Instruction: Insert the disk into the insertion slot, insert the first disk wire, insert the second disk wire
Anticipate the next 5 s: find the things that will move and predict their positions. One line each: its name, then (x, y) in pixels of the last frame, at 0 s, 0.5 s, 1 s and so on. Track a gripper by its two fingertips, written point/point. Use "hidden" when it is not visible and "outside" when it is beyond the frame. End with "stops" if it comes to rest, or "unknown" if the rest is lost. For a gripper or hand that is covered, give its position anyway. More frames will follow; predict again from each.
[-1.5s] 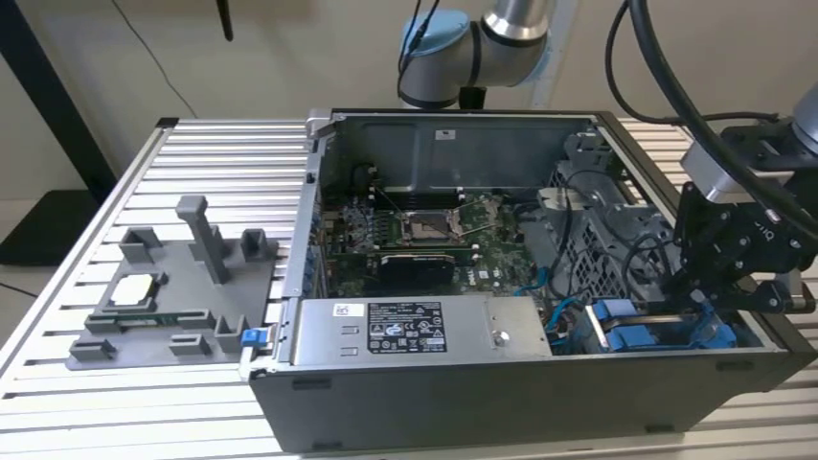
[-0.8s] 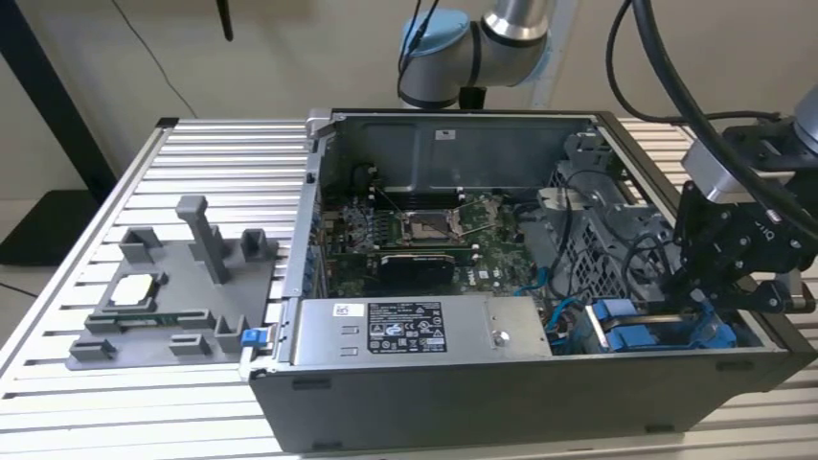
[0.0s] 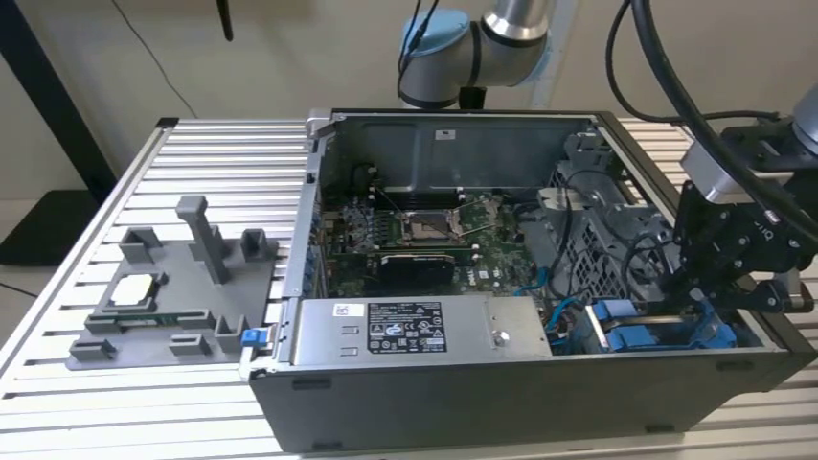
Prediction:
gripper: (674, 296)/(674, 296) (671, 300)/(671, 300) (656, 258)/(702, 338) (664, 246)/(712, 326) (673, 233)/(724, 314) (680, 223)/(734, 304) (681, 222)/(734, 303) (683, 222)/(737, 303) (690, 221)/(745, 302) (692, 219)/(748, 299) (690, 213)/(744, 291)

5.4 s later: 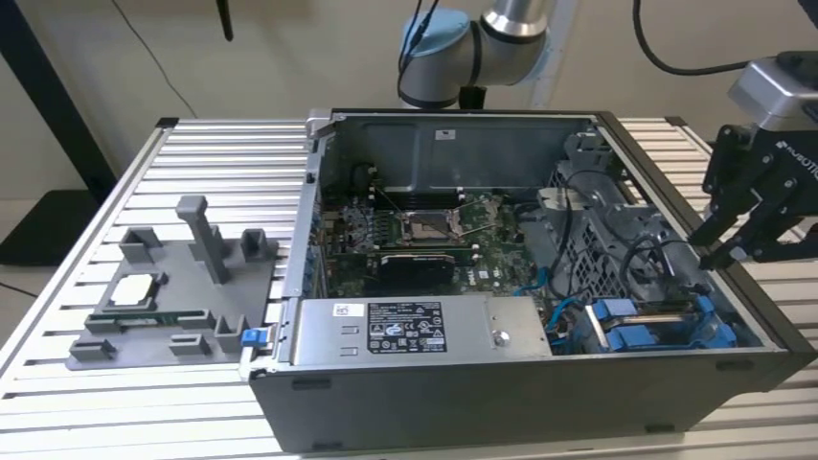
gripper: (691, 209)/(744, 285) (699, 212)/(753, 288) (695, 218)/(748, 294) (692, 220)/(743, 296) (696, 234)/(729, 285) (705, 263)/(705, 263) (707, 260)/(707, 260) (714, 250)/(714, 250) (708, 249)/(708, 249) (697, 249)/(697, 249) (684, 251)/(684, 251)

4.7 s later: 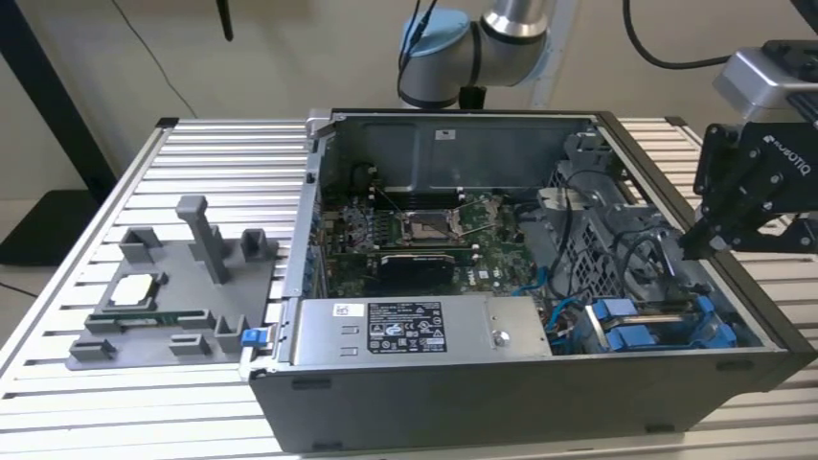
gripper: (692, 250)/(692, 250) (680, 252)/(680, 252) (677, 256)/(677, 256) (675, 262)/(675, 262) (671, 266)/(671, 266) (665, 273)/(665, 273) (661, 281)/(661, 281) (660, 283)/(660, 283) (660, 283)/(660, 283) (661, 289)/(661, 289) (662, 297)/(662, 297)

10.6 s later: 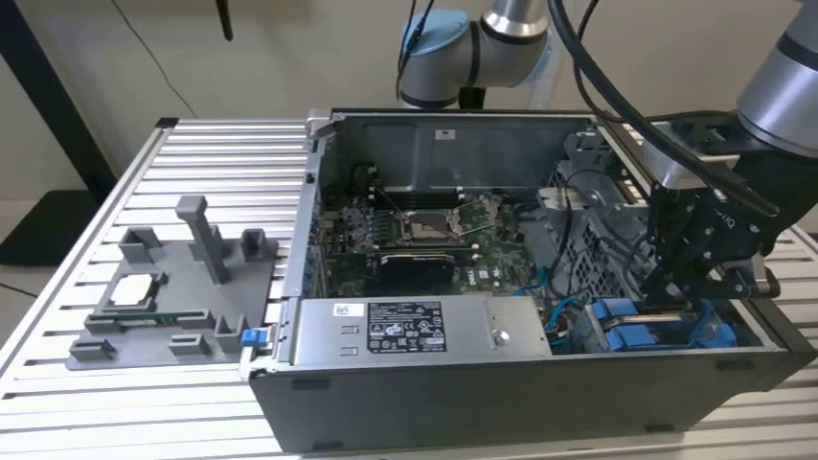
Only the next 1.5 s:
gripper: (648, 285)/(663, 309) (644, 246)/(695, 321) (654, 230)/(709, 305) (663, 216)/(721, 291)

